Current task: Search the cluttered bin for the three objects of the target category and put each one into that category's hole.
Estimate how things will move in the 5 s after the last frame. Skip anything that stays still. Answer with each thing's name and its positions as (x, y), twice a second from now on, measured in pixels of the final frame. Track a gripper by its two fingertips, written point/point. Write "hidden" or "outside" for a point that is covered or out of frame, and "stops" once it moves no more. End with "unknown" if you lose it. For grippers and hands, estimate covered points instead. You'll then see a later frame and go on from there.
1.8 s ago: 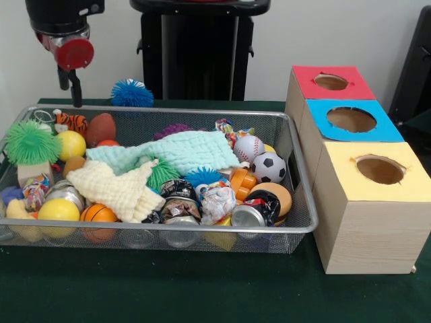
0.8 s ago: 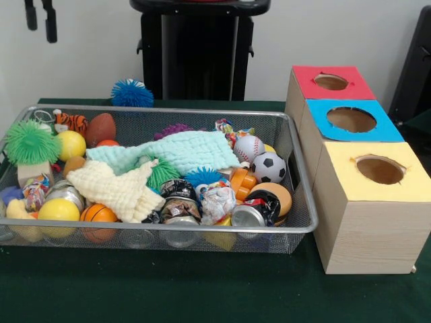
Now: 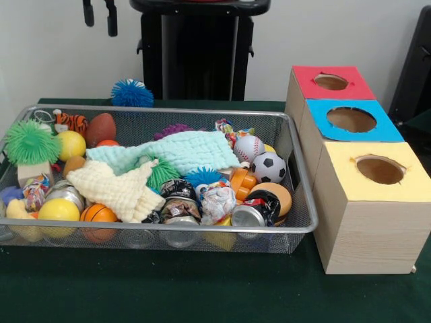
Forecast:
blue spiky ball: (132, 97) (132, 97) (132, 97) (132, 97) (132, 97) (128, 96) (124, 93) (121, 98) (120, 108) (121, 113) (120, 103)
gripper: (106, 35)/(89, 28) (123, 60)/(104, 55) (147, 70)/(128, 67) (161, 72)/(143, 70) (152, 79)/(134, 76) (137, 82)/(120, 79) (130, 85)/(113, 81) (125, 92)/(108, 89) (118, 95)/(118, 95) (120, 102)/(120, 102) (119, 84)/(119, 84)

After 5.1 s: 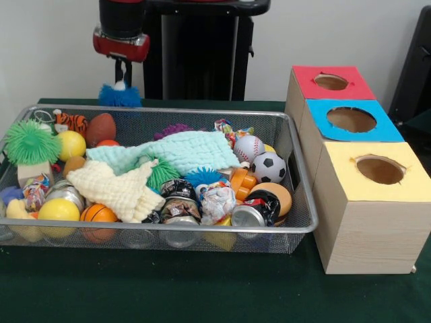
blue spiky ball: (120, 102) (115, 70) (114, 65) (126, 75) (135, 121) (137, 138) stops
gripper: (119, 84)/(119, 84) (114, 41)/(114, 41) (112, 38)/(112, 38) (126, 56)/(126, 56) (151, 69)/(130, 64) (160, 76)/(138, 72) (167, 90)/(145, 87) (165, 123)/(142, 121) (145, 142)/(122, 139) (132, 152)/(110, 147) (128, 164)/(107, 160)

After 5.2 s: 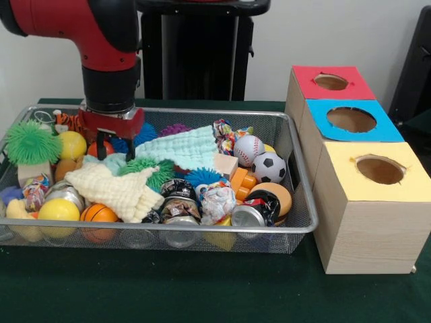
mint green cloth: (158, 151) (157, 151) (157, 151) (157, 151) (160, 151) (160, 151) (161, 151) (160, 146) (157, 131) (169, 117) (195, 113)
long orange toy brick: hidden hidden hidden hidden hidden hidden hidden (114, 155) (107, 125) (126, 105) (162, 103)
gripper: (122, 168)/(101, 163) (119, 167)/(99, 162) (118, 140)/(97, 135) (129, 149)/(109, 145) (139, 169)/(120, 165) (138, 171)/(121, 168) (139, 169)/(122, 166) (137, 150)/(119, 146) (135, 119)/(117, 115) (156, 99)/(137, 94) (189, 98)/(168, 94)

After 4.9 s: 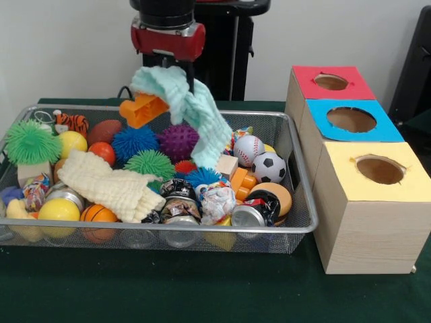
mint green cloth: (187, 112) (228, 120) (243, 130) (243, 131) (235, 130) (230, 123) (223, 118) (213, 116) (207, 108) (213, 68) (249, 72)
long orange toy brick: (152, 101) (200, 111) (219, 127) (217, 131) (204, 127) (200, 118) (192, 110) (180, 107) (172, 98) (179, 59) (219, 64)
gripper: (184, 97)/(164, 93) (226, 105)/(206, 102) (246, 117)/(223, 114) (240, 117)/(217, 114) (229, 114)/(206, 111) (222, 105)/(203, 102) (214, 99)/(194, 95) (201, 95)/(182, 90) (199, 86)/(176, 79) (214, 45)/(190, 39) (249, 55)/(224, 49)

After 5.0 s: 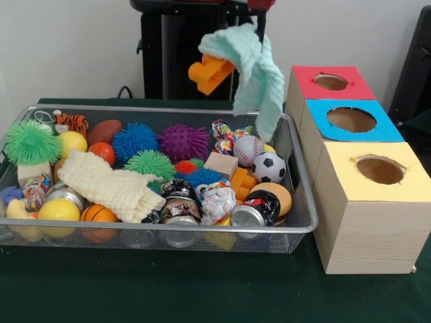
mint green cloth: (249, 72) (254, 108) (242, 123) (241, 123) (240, 122) (237, 117) (219, 118) (190, 126) (146, 136) (123, 145) (121, 149)
long orange toy brick: (219, 64) (222, 102) (208, 114) (207, 114) (203, 112) (199, 106) (178, 108) (144, 115) (95, 131) (66, 154) (61, 159)
gripper: (247, 52)/(222, 46) (245, 96)/(221, 91) (225, 105)/(207, 99) (225, 104)/(207, 99) (226, 103)/(203, 96) (225, 95)/(202, 88) (204, 99)/(182, 91) (164, 106)/(143, 97) (102, 126)/(80, 116) (78, 159)/(58, 150) (88, 174)/(69, 166)

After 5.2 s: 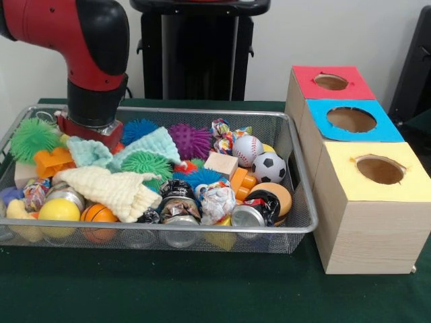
mint green cloth: (125, 149) (116, 143) (90, 119) (92, 127) (117, 137) (129, 141) (132, 142) (131, 143) (130, 148) (128, 159) (125, 172)
long orange toy brick: (65, 155) (64, 140) (49, 104) (51, 113) (83, 116) (107, 115) (123, 108) (112, 120) (111, 135) (112, 152) (111, 169)
gripper: (95, 174)/(76, 166) (93, 134)/(76, 125) (59, 98)/(44, 88) (62, 109)/(48, 100) (115, 114)/(97, 107) (137, 111)/(119, 104) (153, 103)/(134, 96) (137, 113)/(118, 106) (123, 142)/(103, 135) (146, 160)/(125, 153) (137, 191)/(119, 185)

